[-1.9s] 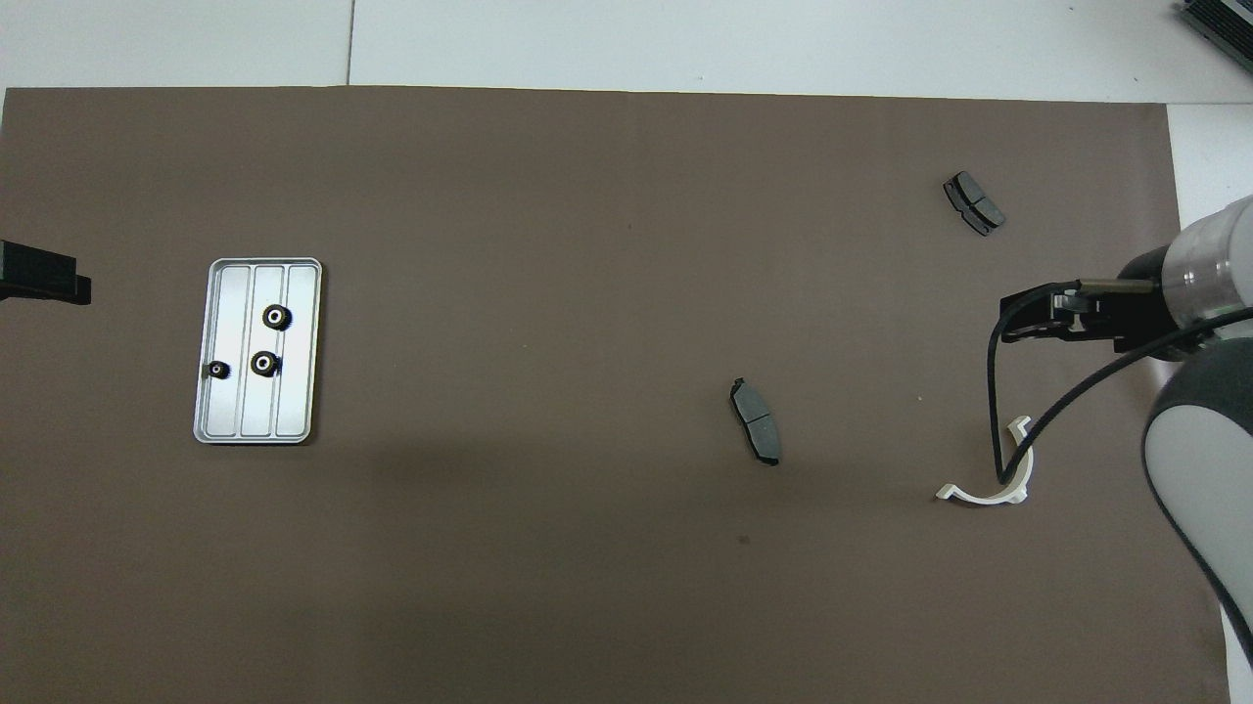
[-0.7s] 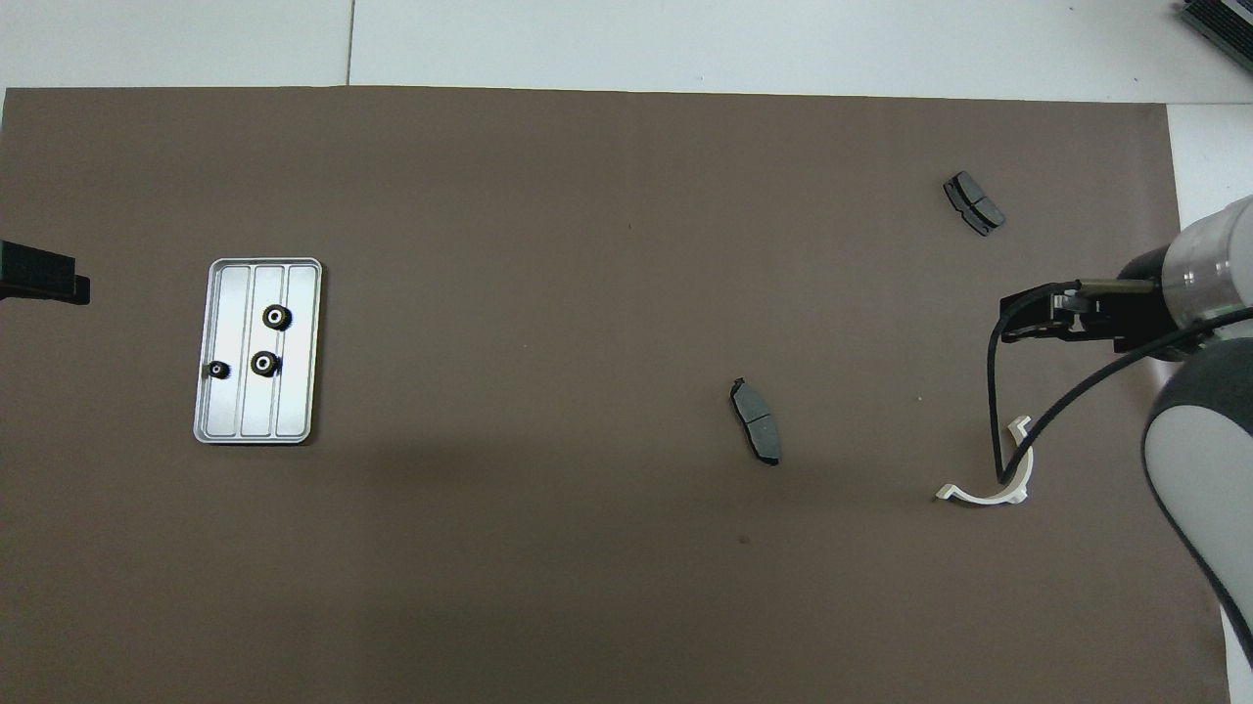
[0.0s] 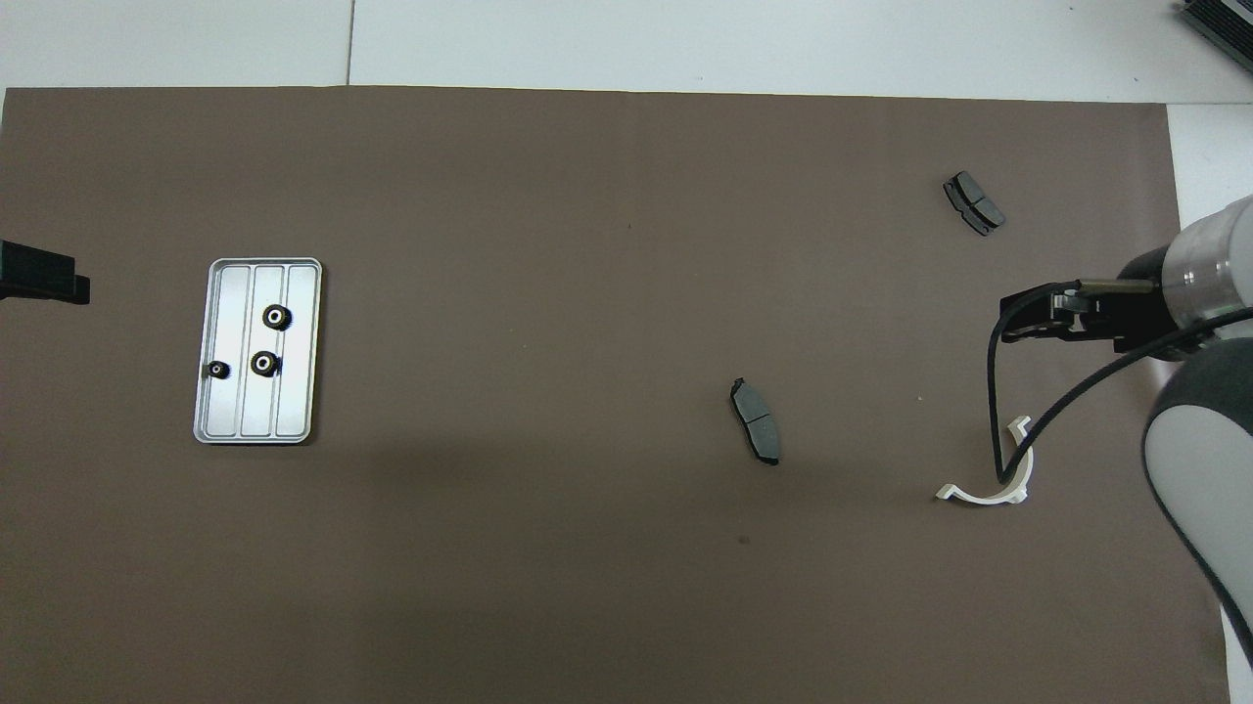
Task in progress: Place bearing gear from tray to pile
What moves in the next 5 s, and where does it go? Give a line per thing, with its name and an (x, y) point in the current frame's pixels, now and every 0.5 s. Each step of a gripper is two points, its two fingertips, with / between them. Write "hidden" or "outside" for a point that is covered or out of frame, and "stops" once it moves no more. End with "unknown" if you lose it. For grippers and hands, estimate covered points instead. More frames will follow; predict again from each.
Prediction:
robot's left gripper: (73, 289)/outside (72, 288)/outside (73, 287)/outside (146, 283)/(50, 289) (215, 309)/(135, 315) (269, 318)/(207, 324) (282, 327)/(230, 332) (289, 315)/(242, 322) (293, 303)/(247, 310) stops

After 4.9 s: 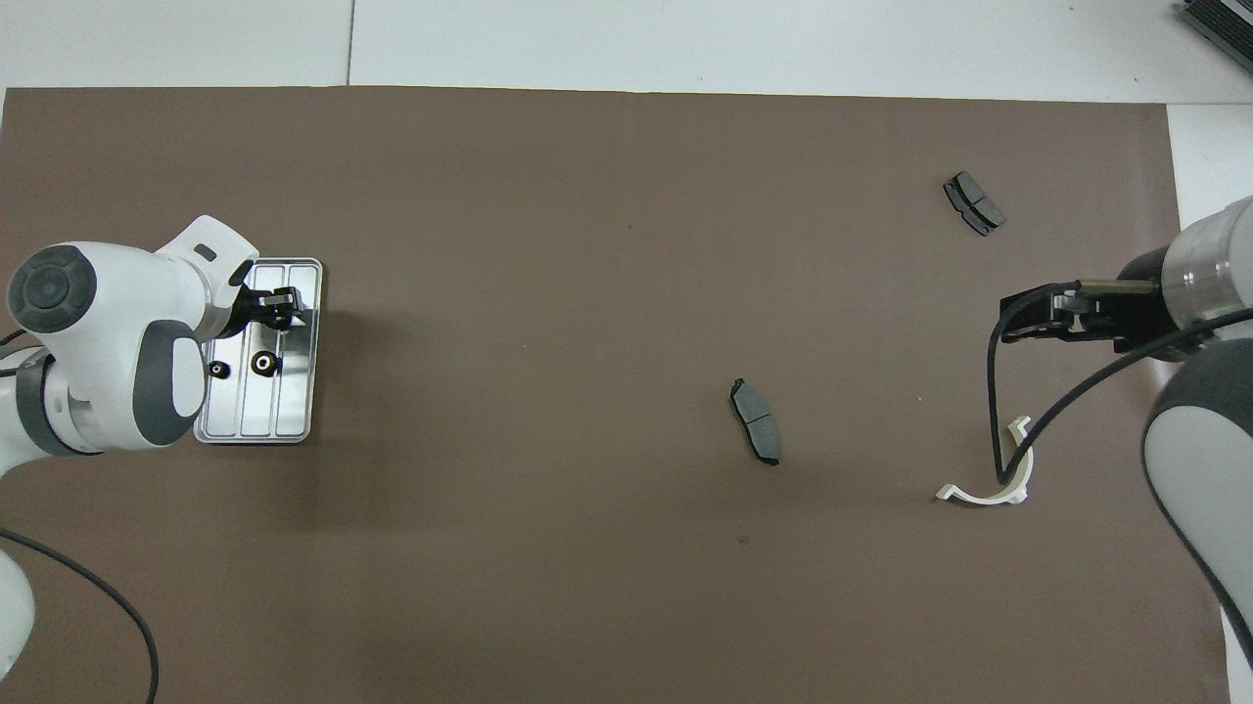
black bearing gear: (276, 317) (276, 317) (272, 312) (339, 305) (456, 325) hidden (572, 370) stops
robot's left gripper: (291, 305)/(255, 310) (285, 305)/(260, 309) (284, 304)/(259, 308) (329, 283)/(303, 292) (475, 310)/(451, 322) (552, 342)/(527, 352) (584, 342)/(534, 363) (474, 279)/(406, 314) (264, 313)/(189, 329) (247, 362)/(187, 374) (257, 362)/(198, 375)
robot's right gripper: (1115, 339)/(1010, 330) (1115, 339)/(1010, 330) (1115, 339)/(1010, 330) (1115, 339)/(1010, 330) (1115, 339)/(1010, 330) (1115, 340)/(1010, 331) (1109, 338)/(1004, 330) (1108, 324)/(1002, 316) (1018, 321)/(915, 317) (835, 323)/(744, 315) (700, 334)/(619, 325)

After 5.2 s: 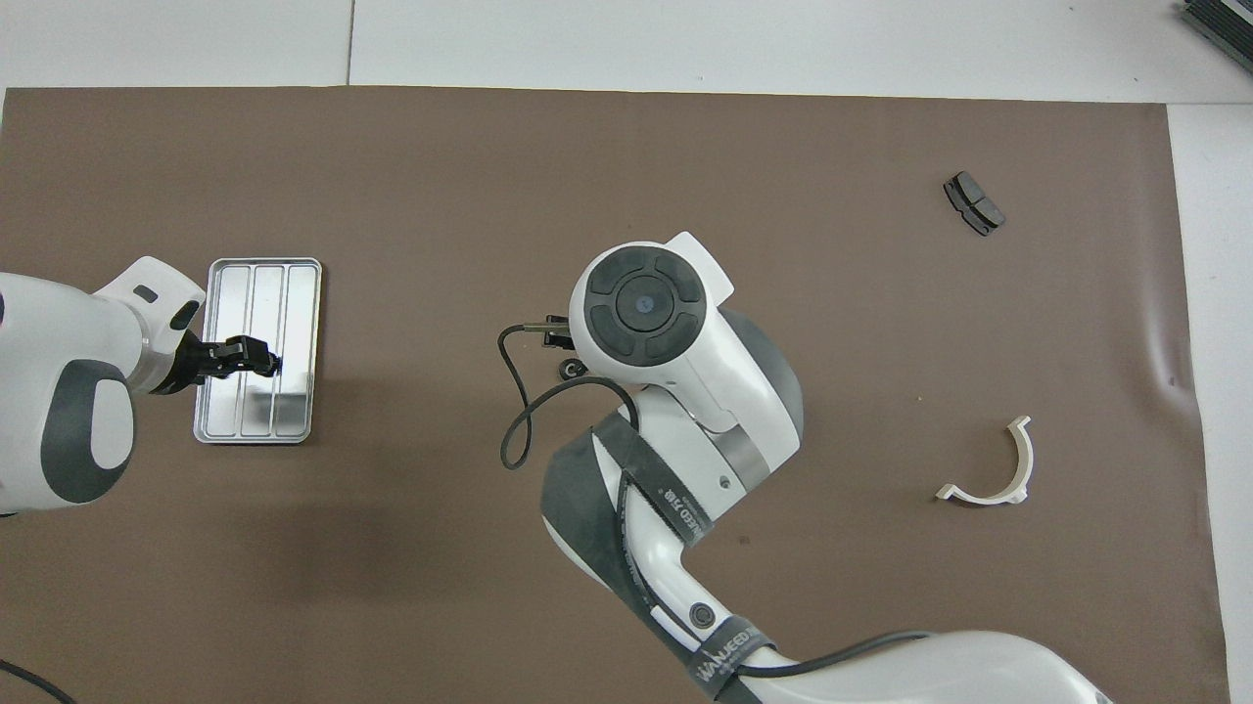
black bearing gear: (264, 364) (264, 364) (264, 364) (264, 364) (264, 364) (264, 364) (264, 364) (264, 364) (257, 349) (280, 327) (361, 329)
robot's left gripper: (257, 360)/(198, 373) (279, 356)/(229, 371) (297, 353)/(253, 367) (292, 353)/(247, 368) (276, 353)/(227, 369) (276, 355)/(231, 370) (277, 359)/(237, 372) (271, 361)/(247, 369) (264, 344)/(239, 352) (302, 320)/(276, 330) (372, 321)/(347, 333)
robot's right gripper: (658, 348)/(579, 341) (614, 360)/(544, 356) (600, 364)/(537, 361) (595, 372)/(544, 370) (596, 372)/(549, 371) (592, 366)/(555, 365) (589, 358)/(562, 358) (588, 360)/(560, 360) (589, 370)/(561, 371) (588, 370)/(563, 370) (645, 311)/(619, 308)

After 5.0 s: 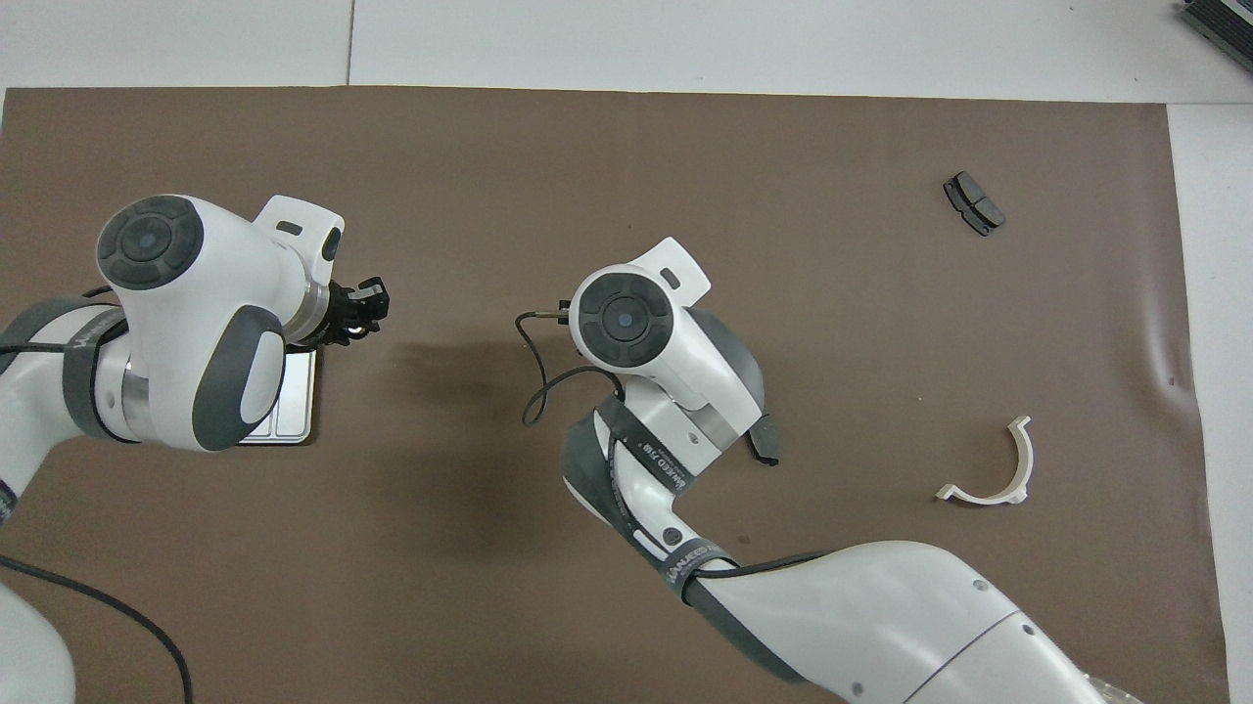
black bearing gear: (356, 329) (464, 338) hidden hidden (550, 364) (550, 364) (550, 364) (550, 364) (550, 364) hidden hidden
robot's left gripper: (369, 321)/(344, 333) (475, 333)/(451, 346) (555, 350)/(532, 362) (580, 342)/(526, 370) (429, 293)/(363, 331) (268, 328)/(199, 352) (218, 370)/(158, 387) (234, 368)/(182, 383) (244, 369)/(196, 383) (239, 372)/(201, 383) (237, 368)/(205, 378)
robot's right gripper: (639, 315)/(612, 313) (771, 297)/(743, 293) (858, 333)/(831, 333) (917, 353)/(891, 355) (950, 349)/(925, 351) (972, 346)/(928, 348) (937, 307)/(867, 313) (796, 307)/(721, 309) (670, 328)/(597, 327) (607, 351)/(536, 349) (582, 357)/(513, 358)

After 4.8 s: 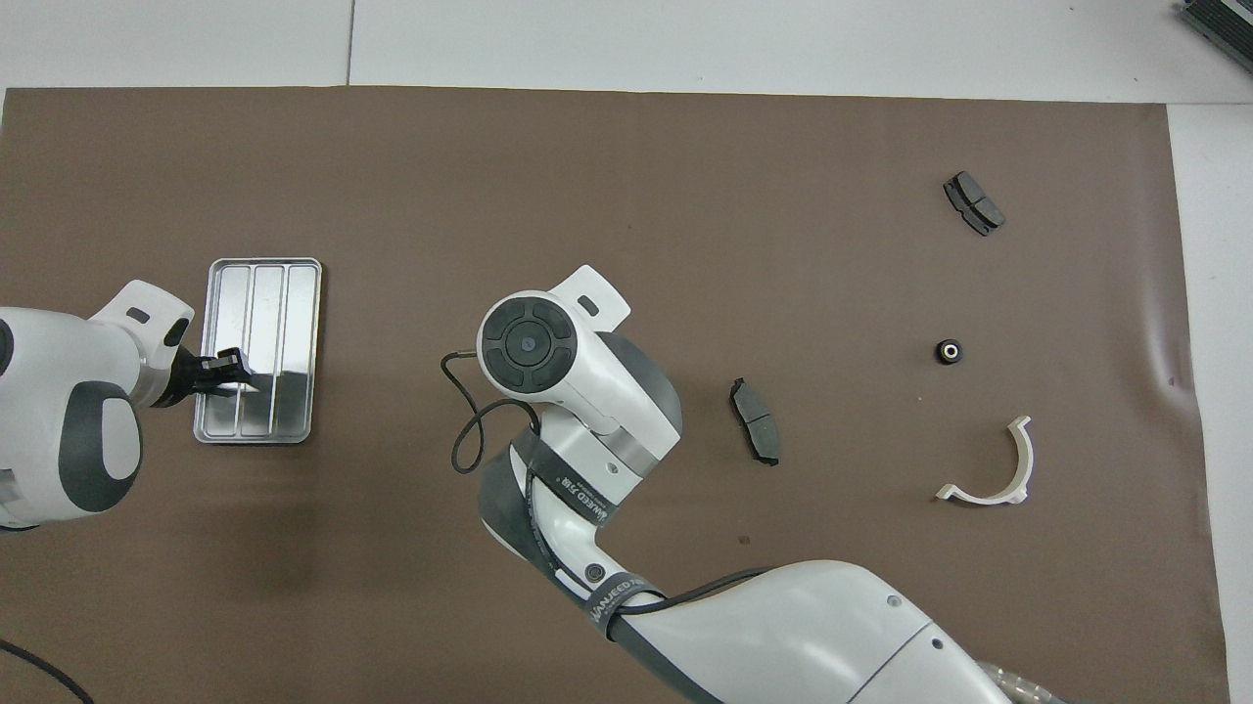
small black bearing gear: (217, 370) (217, 370) (217, 370) (220, 361) (263, 342) (341, 329) (450, 342) hidden hidden (548, 356) (548, 356)
robot's left gripper: (239, 371)/(205, 381) (236, 367)/(210, 375) (236, 368)/(217, 373) (237, 357)/(223, 361) (269, 333)/(255, 337) (348, 325)/(334, 331) (448, 335)/(435, 342) (546, 357)/(532, 363) (571, 337)/(527, 354) (481, 280)/(416, 314) (260, 265)/(181, 293)
robot's right gripper: (592, 354)/(522, 353) (579, 361)/(510, 363) (577, 361)/(519, 363) (573, 360)/(527, 362) (563, 356)/(538, 357) (587, 325)/(561, 325) (703, 314)/(676, 313) (806, 341)/(780, 341) (843, 364)/(818, 365) (862, 380)/(835, 381) (877, 365)/(812, 369)

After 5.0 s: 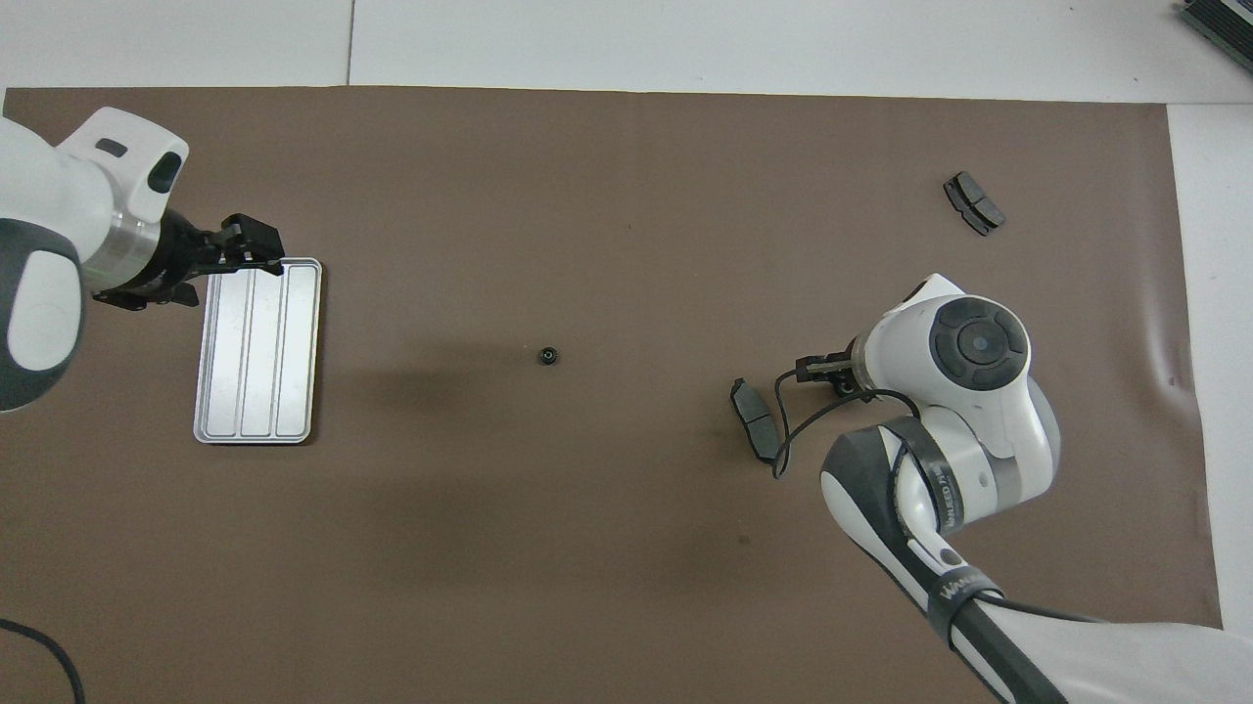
robot's left gripper: (269, 264)/(190, 293) (132, 292)/(35, 319) (91, 318)/outside (117, 336)/(7, 351) (118, 340)/(8, 355) (114, 339)/(4, 355) (97, 334)/outside (93, 330)/outside stops
robot's right gripper: (877, 367)/(815, 370) (819, 345)/(746, 349) (722, 342)/(649, 341) (637, 350)/(568, 346) (597, 343)/(535, 340) (585, 352)/(530, 351) (576, 355)/(536, 355) (567, 349)/(529, 349) (564, 351)/(533, 351) stops

